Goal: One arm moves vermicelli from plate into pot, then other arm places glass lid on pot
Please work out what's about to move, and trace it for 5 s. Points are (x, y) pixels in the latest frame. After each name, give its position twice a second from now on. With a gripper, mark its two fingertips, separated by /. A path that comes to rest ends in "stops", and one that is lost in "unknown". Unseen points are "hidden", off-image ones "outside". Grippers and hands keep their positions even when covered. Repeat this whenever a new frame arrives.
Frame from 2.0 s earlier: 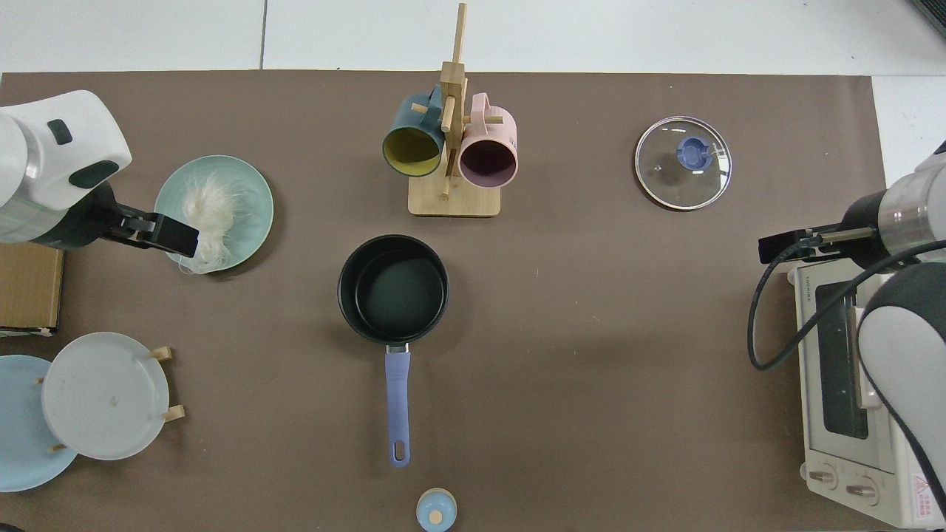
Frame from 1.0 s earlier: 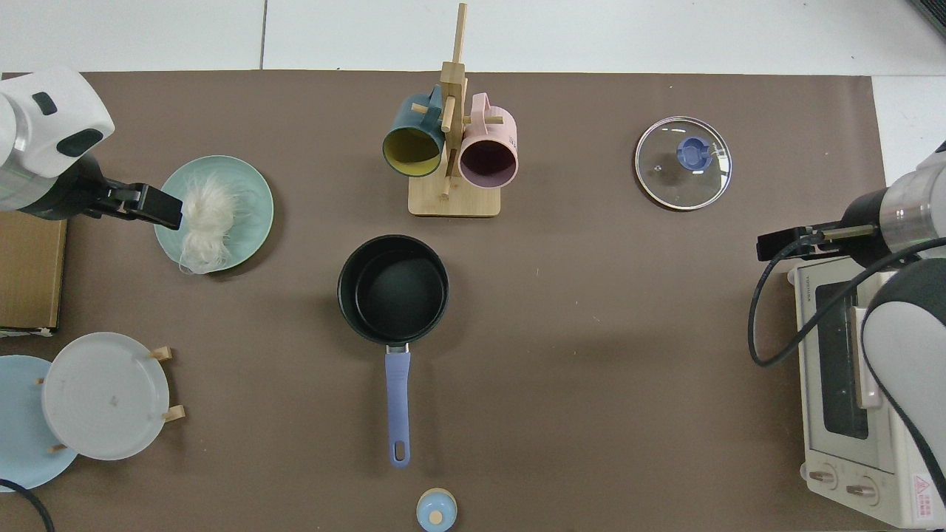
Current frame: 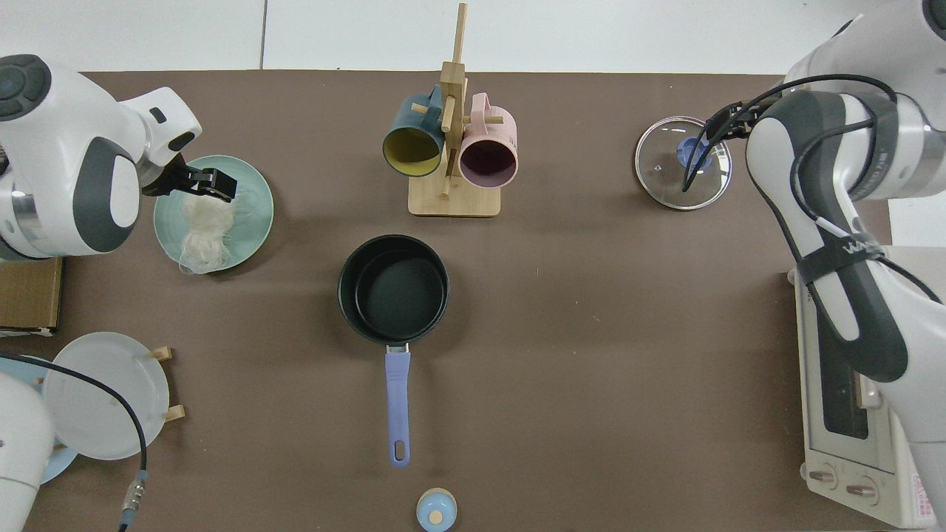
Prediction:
white vermicelli bundle: (208, 223) (208, 226) (208, 228) (191, 203) (189, 235) (290, 249) (386, 274) (395, 287) stops
glass lid with blue knob: (683, 163) (683, 163) (683, 163) (683, 163) (683, 163) (683, 163) (682, 162) (681, 158) (712, 175) (710, 235) (597, 283)
robot's left gripper: (229, 198)/(172, 191) (248, 223)/(196, 218) (233, 221)/(205, 218) (215, 200)/(189, 197) (211, 228)/(182, 225) (303, 239)/(275, 240) (397, 254)/(371, 259) (405, 271)/(381, 276) (412, 283)/(384, 289) (406, 259)/(348, 271) (247, 222)/(182, 220)
robot's right gripper: (773, 135)/(714, 138) (741, 122)/(687, 126) (731, 143)/(679, 147) (725, 149)/(675, 153) (723, 146)/(674, 150) (722, 146)/(674, 150) (709, 151)/(676, 153) (705, 146)/(673, 148) (744, 146)/(707, 147) (792, 227)/(750, 229) (640, 276)/(597, 275)

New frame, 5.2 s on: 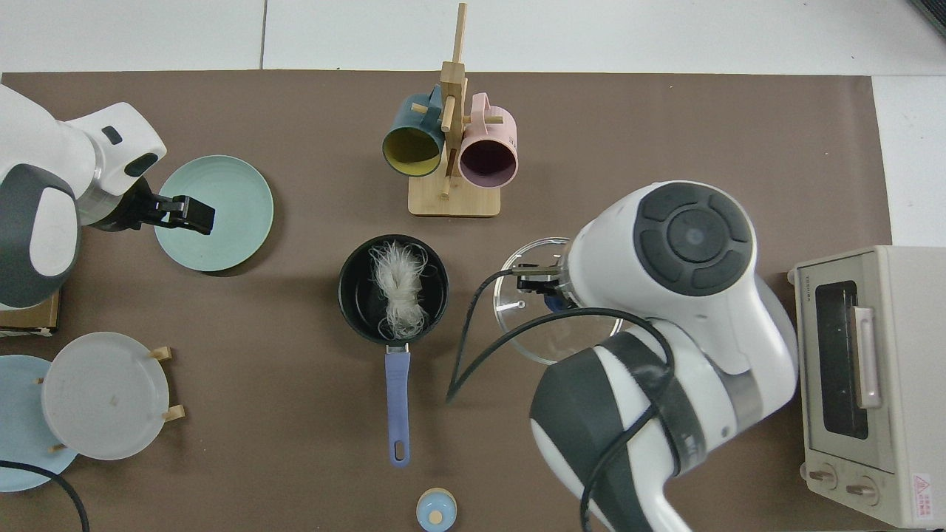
glass lid with blue knob: (557, 300) hidden (387, 291) (390, 278) hidden hidden (393, 287) (393, 288) (393, 288) (393, 288) hidden
robot's left gripper: (207, 228)/(142, 224) (166, 241)/(91, 235) stops
robot's right gripper: (587, 289)/(544, 286) (450, 276)/(410, 272) (399, 279)/(361, 278) (407, 261)/(369, 263) (403, 260)/(366, 263) (405, 263)/(368, 267) (410, 274)/(373, 278) (411, 275)/(374, 279) (409, 274)/(372, 278) (412, 274)/(369, 279) (439, 265)/(376, 270)

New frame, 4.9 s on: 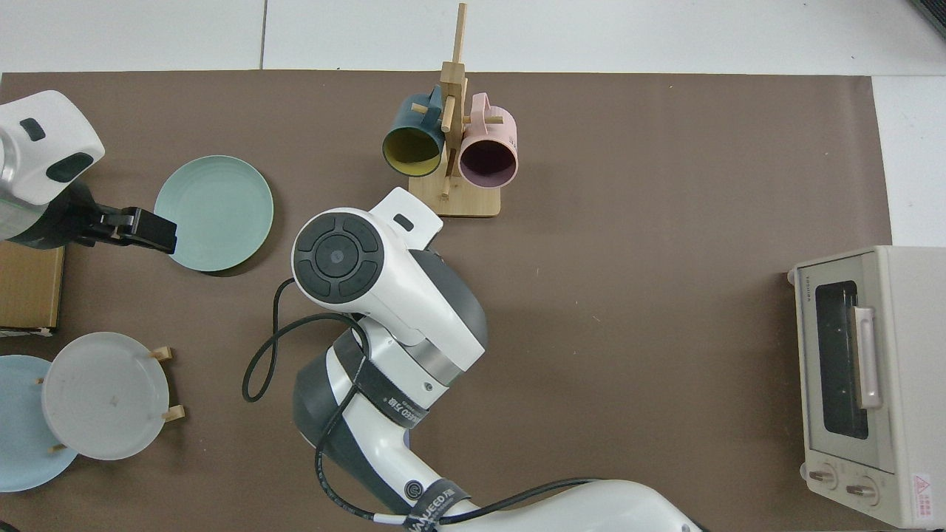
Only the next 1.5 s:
robot's right gripper: (422, 269)/(361, 275) (569, 229)/(497, 227) (817, 204)/(741, 200) (805, 255)/(734, 253)

